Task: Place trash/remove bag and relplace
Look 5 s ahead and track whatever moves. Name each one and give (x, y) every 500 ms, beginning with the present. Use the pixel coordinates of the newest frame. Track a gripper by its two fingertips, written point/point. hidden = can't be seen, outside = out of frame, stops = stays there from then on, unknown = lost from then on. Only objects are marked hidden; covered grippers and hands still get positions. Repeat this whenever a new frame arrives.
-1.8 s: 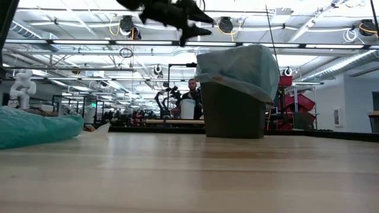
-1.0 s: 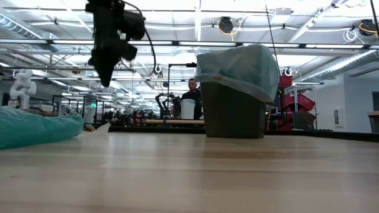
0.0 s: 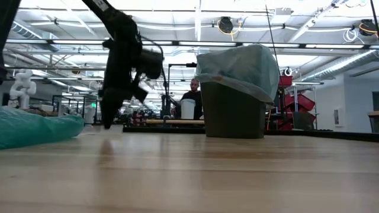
translucent white plastic scrap: (99, 130) (158, 90) (217, 50) hidden hidden hidden hidden hidden hidden hidden hidden
small crumpled brown scrap: (89, 130) (89, 130) (89, 130) (89, 130) (89, 130) (89, 130) (89, 130) (90, 130) (117, 113) (162, 36) (187, 18)
robot's left gripper: (105, 128)/(105, 129) (162, 47)/(162, 47) (215, 25)/(215, 25) (218, 38)/(221, 32) (134, 47)/(136, 46) (95, 87)/(95, 87) (80, 113)/(81, 113) (82, 126)/(89, 128) (106, 125)/(107, 125) (168, 30)/(168, 30) (193, 28)/(193, 27)
robot's right gripper: outside outside outside outside outside (203, 2)/(203, 3) outside outside outside outside outside

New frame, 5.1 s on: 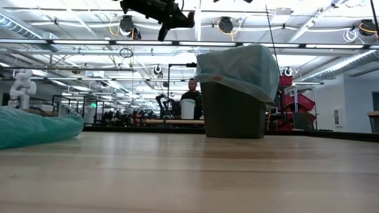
small crumpled brown scrap: (191, 18) (211, 17) (224, 17) hidden hidden hidden hidden hidden hidden hidden hidden
robot's left gripper: (194, 25)/(194, 25) (214, 22)/(214, 22) (224, 28)/(227, 19) (211, 31)/(214, 21) (139, 29)/(140, 27) (102, 44)/(102, 44) (86, 68)/(86, 68) (58, 88)/(62, 88) (52, 112)/(61, 115) (68, 131)/(73, 132) (147, 55)/(147, 55)
robot's right gripper: outside (232, 2)/(232, 2) (232, 1)/(232, 1) (232, 1)/(232, 1) outside (243, 6)/(243, 6) (245, 6)/(245, 6) (245, 5)/(245, 5) (245, 4)/(245, 4) (245, 2)/(245, 2) (239, 0)/(239, 0)

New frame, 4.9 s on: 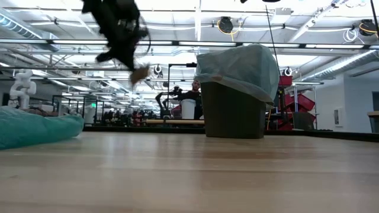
larger brown cardboard scrap: (139, 75) (182, 51) (224, 27) hidden hidden hidden hidden hidden hidden hidden hidden
dark gray trash bin: (234, 92) (234, 92) (234, 92) (234, 92) (234, 92) (231, 91) (224, 88) (217, 86) (213, 84) (213, 84) (202, 84)
translucent pale green bin liner: (239, 72) (239, 72) (239, 72) (239, 72) (239, 72) (236, 70) (229, 66) (222, 63) (218, 60) (218, 60) (208, 61)
robot's left gripper: (134, 74)/(134, 74) (185, 11)/(185, 11) (219, 29)/(219, 29) (227, 44)/(228, 40) (215, 23)/(216, 17) outside outside outside outside outside outside
robot's right gripper: (242, 1)/(242, 1) outside outside outside outside (225, 54)/(225, 54) (226, 70)/(226, 70) (201, 57)/(201, 57) (208, 49)/(208, 49) (209, 72)/(209, 72) (186, 86)/(186, 86)

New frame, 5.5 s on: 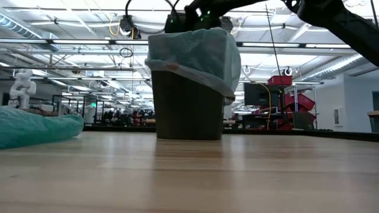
robot's right gripper: (181, 89)/(181, 89) (178, 45)/(178, 45) outside outside (131, 3)/(138, 8) (152, 27)/(162, 31) (156, 37)/(165, 38) (159, 56)/(168, 57) (176, 50)/(185, 50) (185, 66)/(190, 65) (177, 44)/(177, 44)

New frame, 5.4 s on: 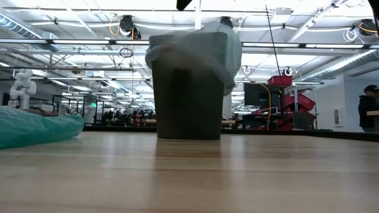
translucent pale green bin liner: (195, 56) (195, 56) (195, 56) (195, 53) (193, 47) (194, 49) (195, 51) (195, 47) stops
robot's left gripper: outside outside outside outside outside outside (121, 8)/(121, 8) (143, 36)/(143, 36) (153, 49)/(153, 49) (152, 67)/(152, 67) (161, 57)/(161, 57)
robot's right gripper: (181, 8)/(181, 8) outside (166, 25)/(174, 28) (172, 40)/(172, 40) outside (183, 19)/(183, 19) (194, 25)/(194, 25) (189, 9)/(189, 9) (189, 8)/(189, 9) (189, 8)/(189, 9) (186, 5)/(186, 9)

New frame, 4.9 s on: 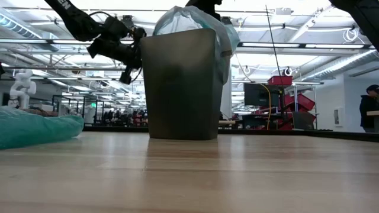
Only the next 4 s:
translucent pale green bin liner: (194, 47) (192, 44) (192, 44) (190, 41) (186, 36) (185, 35) (188, 36) (187, 35) (185, 34)
robot's left gripper: (159, 66)/(159, 65) outside outside outside outside outside stops
robot's right gripper: (186, 5)/(186, 7) (198, 5)/(200, 17) outside (205, 18)/(209, 23) outside outside outside (239, 4)/(241, 12) (225, 51)/(228, 53)

